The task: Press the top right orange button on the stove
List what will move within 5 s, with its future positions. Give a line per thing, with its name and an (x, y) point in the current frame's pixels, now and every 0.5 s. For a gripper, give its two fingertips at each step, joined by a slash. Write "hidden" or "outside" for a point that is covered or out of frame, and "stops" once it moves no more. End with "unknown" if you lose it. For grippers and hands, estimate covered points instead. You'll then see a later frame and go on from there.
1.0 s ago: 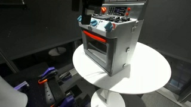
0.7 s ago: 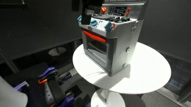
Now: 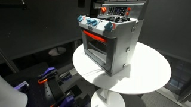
black robot gripper: (81, 7)/(93, 17) (97, 1)/(113, 7) (113, 3)/(130, 6) (117, 3)/(133, 6) (119, 2)/(135, 5) (121, 3)/(137, 5) (123, 7)/(138, 9) (125, 9)/(139, 11) (125, 10)/(139, 12) (126, 10)/(139, 12) (127, 10)/(140, 12)

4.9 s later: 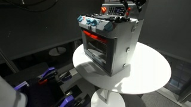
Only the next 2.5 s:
black robot gripper: (127, 10)/(140, 12) (128, 10)/(141, 12) (129, 10)/(141, 13) (126, 10)/(138, 13) (118, 3)/(132, 7) outside

